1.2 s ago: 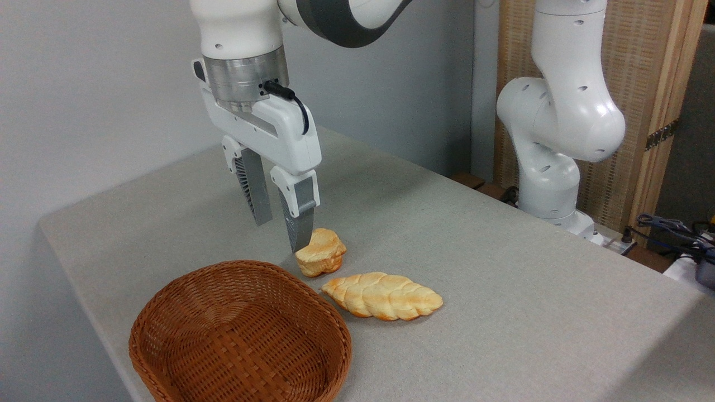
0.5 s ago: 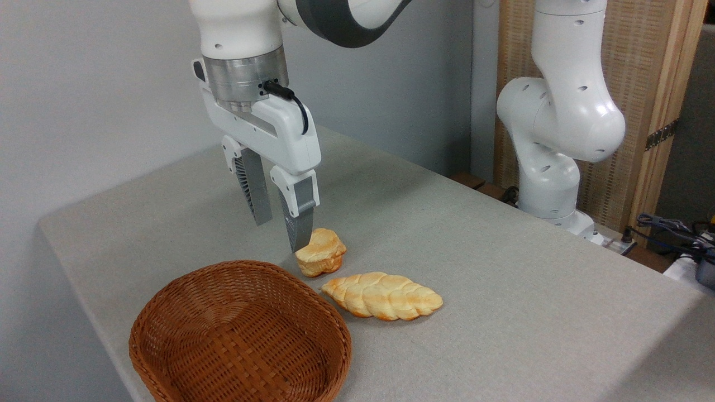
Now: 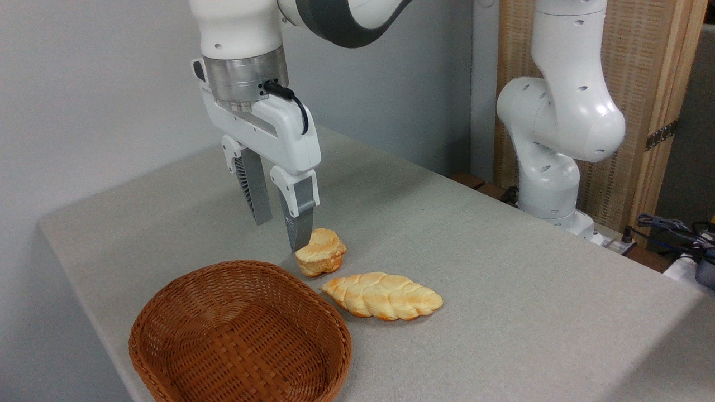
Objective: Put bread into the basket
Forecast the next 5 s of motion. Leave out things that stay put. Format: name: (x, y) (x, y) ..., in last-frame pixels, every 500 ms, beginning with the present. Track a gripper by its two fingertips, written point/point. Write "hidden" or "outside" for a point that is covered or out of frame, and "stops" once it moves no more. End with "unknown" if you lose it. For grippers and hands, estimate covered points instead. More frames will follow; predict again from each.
small round bread roll: (321, 252) (321, 252) (321, 252) (321, 252) (321, 252) (320, 253) (320, 254) (316, 251) (303, 245) (285, 239) (252, 256)
robot gripper: (264, 223)/(299, 249) (276, 221)/(309, 247) (289, 219)/(318, 244) (301, 230)/(327, 254) (308, 240)/(332, 264) (311, 244)/(331, 264) (313, 246)/(328, 260) (308, 243)/(324, 256) (294, 234)/(312, 250) (277, 227)/(295, 245) (246, 243)/(263, 262)

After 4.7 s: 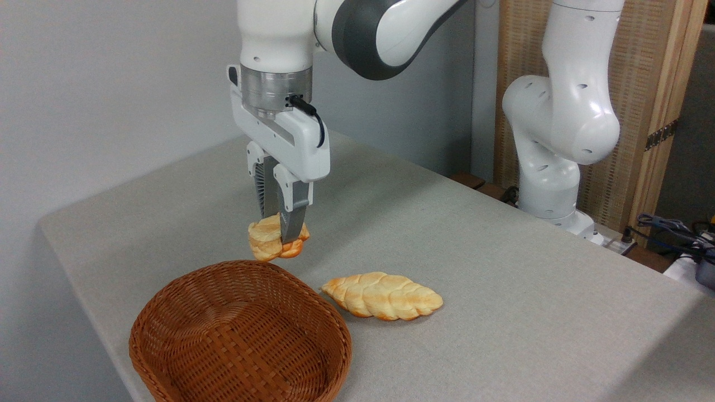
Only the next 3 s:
small round bread roll: (278, 238) (235, 268) (216, 304) (212, 306) (207, 311) stops
robot gripper: (270, 226)/(288, 243) (229, 255)/(247, 275) (210, 289)/(228, 312) (208, 287)/(227, 312) (207, 271)/(232, 302) (227, 241)/(259, 273) (257, 210)/(293, 238)

